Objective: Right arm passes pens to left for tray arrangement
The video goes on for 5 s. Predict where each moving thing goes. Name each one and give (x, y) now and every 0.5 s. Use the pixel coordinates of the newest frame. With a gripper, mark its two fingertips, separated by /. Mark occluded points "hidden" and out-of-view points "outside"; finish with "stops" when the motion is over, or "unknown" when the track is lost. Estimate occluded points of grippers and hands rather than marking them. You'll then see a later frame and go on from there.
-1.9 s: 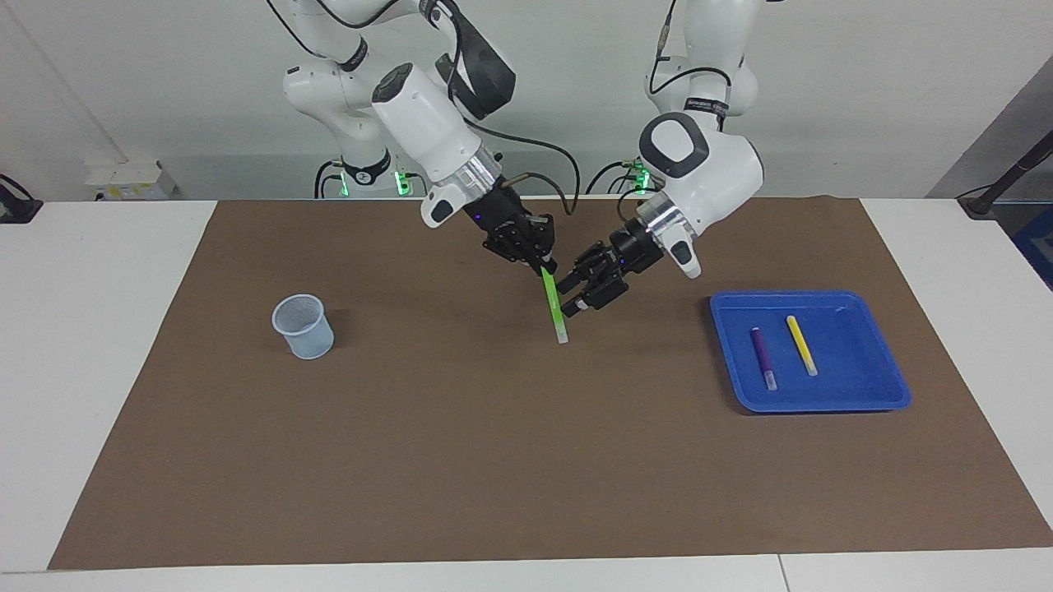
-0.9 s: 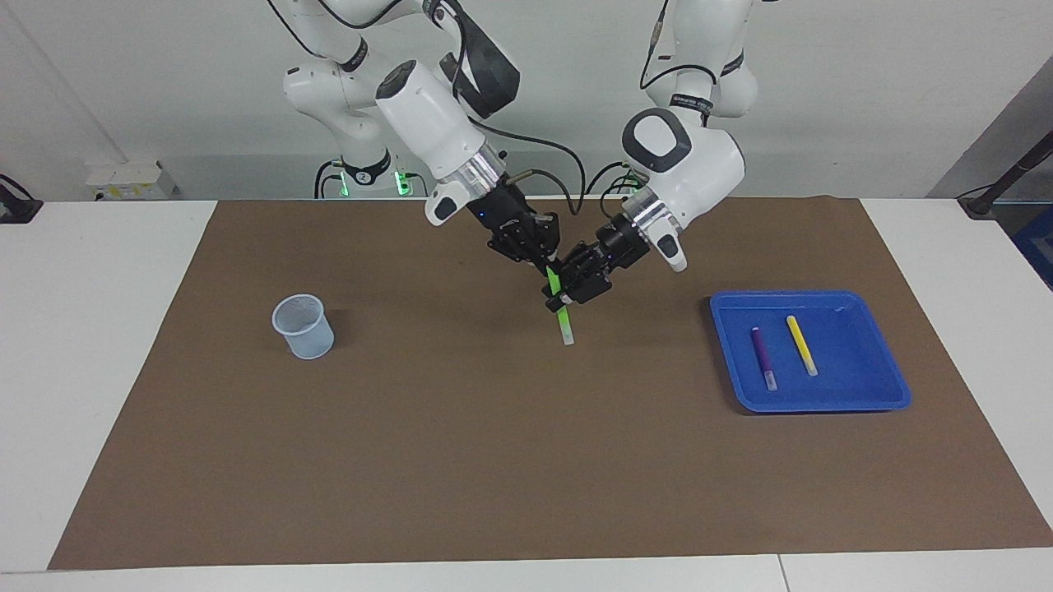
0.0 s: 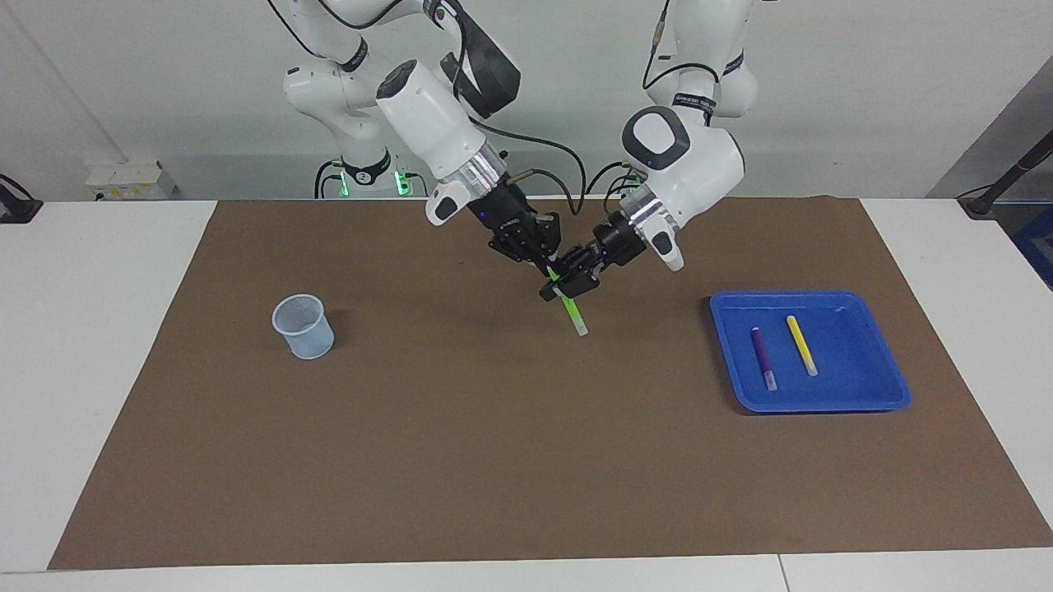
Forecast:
green pen: (566, 301) (566, 301) (566, 301) (566, 301) (566, 301) (566, 301) (566, 301) (567, 299) (576, 296) (626, 292) (687, 289)
robot's left gripper: (543, 299)/(543, 297) (542, 298)/(542, 297) (542, 300)/(541, 295) (547, 304)/(543, 285) (556, 309)/(552, 292) (551, 305)/(550, 296) (561, 303)/(559, 293) (561, 299)/(560, 295) (564, 297)/(564, 293) (616, 292)/(618, 288) (689, 287)/(694, 286)
robot's right gripper: (552, 274)/(560, 272) (552, 274)/(560, 272) (552, 274)/(560, 272) (552, 274)/(560, 272) (552, 274)/(560, 273) (552, 275)/(560, 273) (552, 275)/(560, 273) (552, 275)/(560, 273) (553, 274)/(562, 272) (516, 265)/(555, 259) (448, 230)/(496, 227)

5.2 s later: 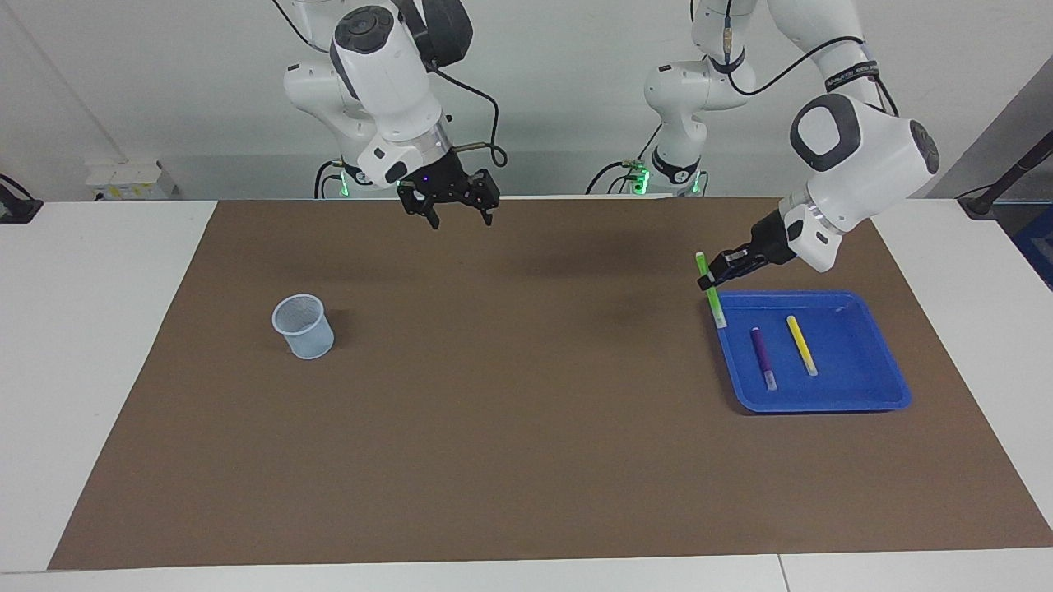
green pen: (711, 289) (803, 289) (836, 289) (851, 311) (854, 331) (850, 341) (846, 349) stops
robot's left gripper: (715, 286)/(721, 286) (793, 283)/(800, 283) (834, 287)/(843, 287) (844, 306)/(852, 307) (847, 325)/(855, 325) (841, 336)/(849, 337) (837, 345)/(845, 345) (833, 348)/(844, 348) (822, 344)/(864, 345) (840, 340)/(884, 341) (862, 328)/(910, 331)
robot's right gripper: (429, 223)/(479, 219) (368, 236)/(418, 229) (327, 241)/(382, 234) (299, 250)/(357, 244) (301, 257)/(360, 252) (295, 253)/(354, 249) (278, 228)/(338, 225) (222, 226)/(279, 229) stops

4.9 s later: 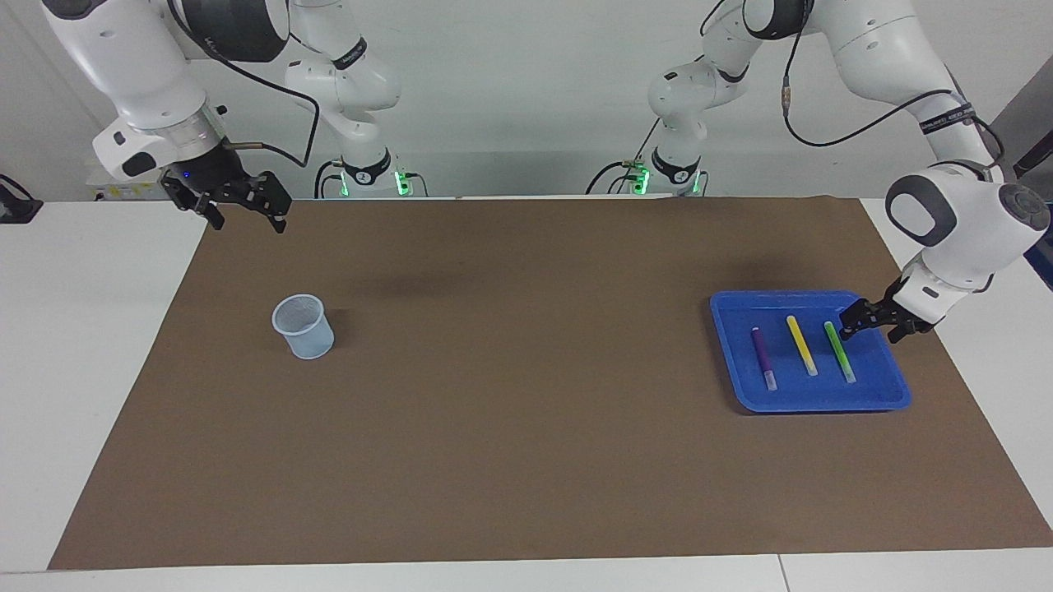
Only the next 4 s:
robot's left gripper: (859, 331)/(906, 333) (850, 320)/(900, 321) (835, 294)/(888, 294) (815, 267)/(872, 267) (799, 256)/(858, 256) (805, 235)/(865, 234) (823, 232)/(882, 229) (816, 230)/(874, 229) (814, 229)/(871, 228)

